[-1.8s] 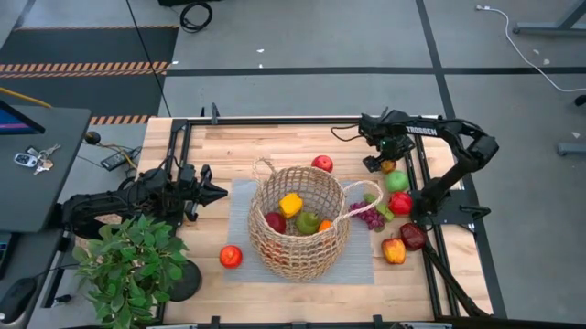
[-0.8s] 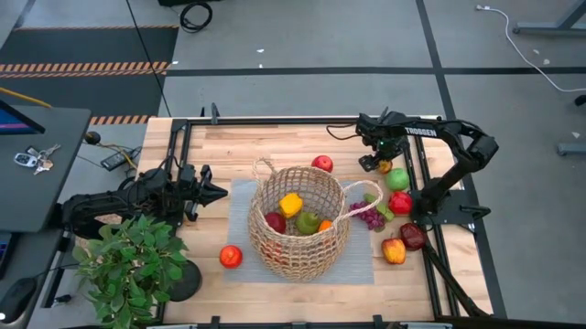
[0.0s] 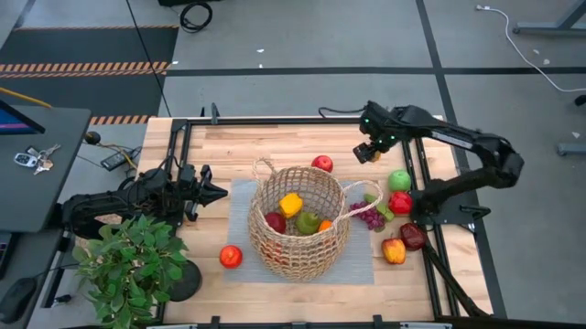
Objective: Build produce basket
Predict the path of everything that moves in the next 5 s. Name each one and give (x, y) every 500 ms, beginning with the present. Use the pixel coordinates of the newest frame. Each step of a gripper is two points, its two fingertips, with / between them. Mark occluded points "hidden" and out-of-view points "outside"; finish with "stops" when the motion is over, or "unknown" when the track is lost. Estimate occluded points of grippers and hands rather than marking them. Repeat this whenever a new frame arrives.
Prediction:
small red-yellow apple: (373, 153) (338, 148) (323, 170) (315, 180) (309, 184) (304, 188) (299, 184) (295, 181) (291, 194) (290, 208) hidden
robot's right gripper: (362, 155)/(374, 148) (333, 152)/(337, 141) (321, 180)/(319, 164) (305, 196)/(304, 176) (303, 196)/(296, 180) (305, 196)/(296, 186) (296, 200)/(294, 178) (291, 186)/(296, 167) (288, 196)/(292, 179) (287, 225)/(287, 210) (287, 220)/(288, 200)

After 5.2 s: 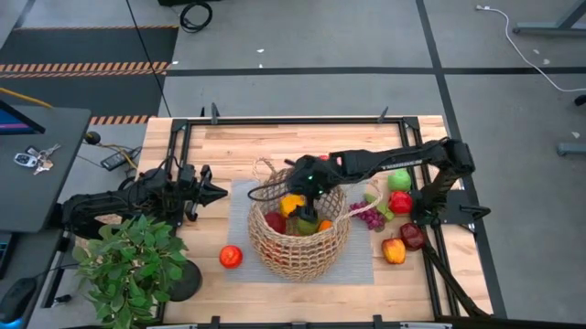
red apple: (322, 165) (322, 165) (322, 165) (322, 165) (321, 168) (322, 163) (322, 141) (319, 147) (314, 157) (309, 170) (309, 174)
robot's right gripper: (289, 215)/(290, 193) (303, 169)/(308, 147) (320, 151)/(331, 137) (315, 168)/(325, 155) (313, 174)/(323, 160) (314, 167)/(323, 154) (315, 143)/(325, 128) (315, 155)/(318, 134) (308, 167)/(310, 146) (306, 178)/(305, 155) (310, 190)/(302, 166)

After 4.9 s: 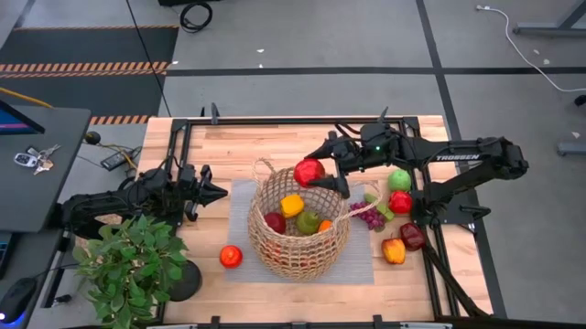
red apple: (309, 173) (308, 177) (308, 181) (304, 186) (296, 186) (293, 185) (289, 189) (287, 210) (288, 208) (292, 217) (292, 217)
robot's right gripper: (307, 184)/(304, 161) (332, 203)/(310, 183) (324, 201)/(306, 178) (302, 199)/(300, 171) (294, 201)/(287, 178) (293, 197)/(284, 181) (289, 202)/(281, 181) (287, 224)/(277, 202) (287, 218)/(279, 192) (299, 195)/(299, 165) (357, 251)/(349, 229)

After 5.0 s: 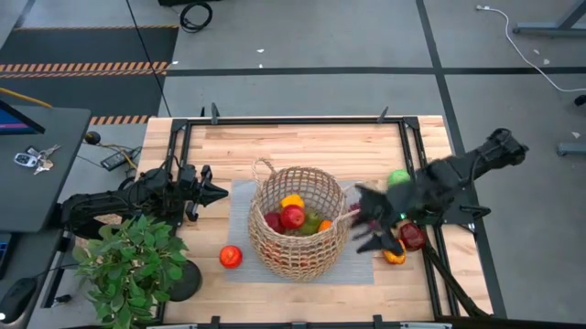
large red-yellow apple: (394, 250) (394, 250) (394, 250) (394, 250) (393, 253) (371, 270) (349, 285) (325, 258) (308, 222) (304, 203) (303, 188)
robot's right gripper: (357, 251)/(349, 229) (381, 250)/(392, 230) (387, 250)/(404, 234) (384, 258)/(401, 243) (389, 262)/(403, 247) (367, 271)/(375, 251) (349, 301)/(340, 272) (326, 273)/(318, 245) (307, 234)/(301, 207) (301, 210)/(296, 183) (300, 179)/(299, 159)

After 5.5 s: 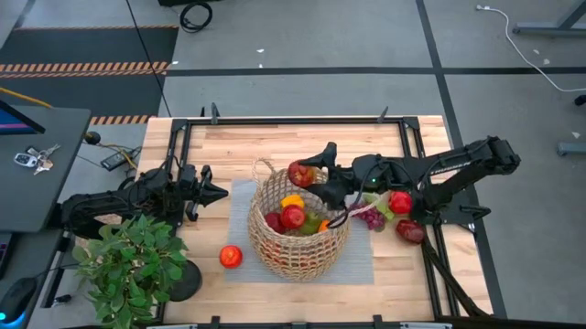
red apple: (292, 217) (292, 217) (292, 217) (292, 217) (292, 217) (293, 225) (293, 232) (294, 240) stops
large red-yellow apple: (302, 174) (304, 176) (306, 177) (307, 184) (309, 187) (298, 195) (287, 202) (277, 209) (285, 213) stops
yellow bell pepper: (292, 206) (292, 206) (292, 206) (292, 206) (292, 206) (294, 206) (295, 207) (297, 207) (304, 203) stops
robot's right gripper: (300, 184)/(298, 162) (299, 186)/(297, 160) (303, 180)/(300, 166) (308, 186)/(298, 171) (311, 191)/(299, 176) (298, 205)/(291, 186) (284, 210)/(281, 189) (284, 208)/(281, 185) (306, 194)/(308, 169) (358, 168)/(374, 147) (380, 168)/(402, 159)

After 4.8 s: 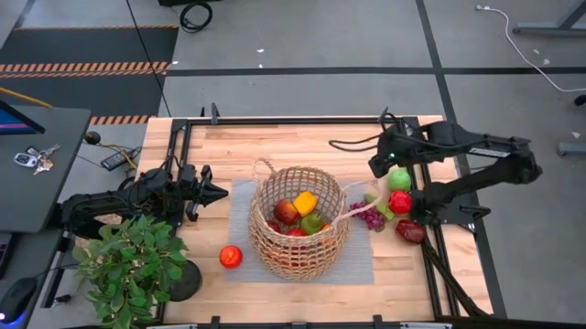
green apple: (399, 181) (399, 181) (399, 181) (399, 181) (399, 182) (396, 179) (367, 167) (336, 165) (315, 171) (307, 170) (309, 170)
robot's right gripper: (373, 163)/(394, 152) (387, 171)/(409, 163) (390, 177)/(411, 170) (389, 183)/(409, 174) (389, 187)/(408, 177) (389, 187)/(407, 177) (365, 171)/(381, 162) (323, 169)/(323, 155) (321, 181)/(312, 160) (310, 186)/(307, 155) (312, 183)/(310, 156)

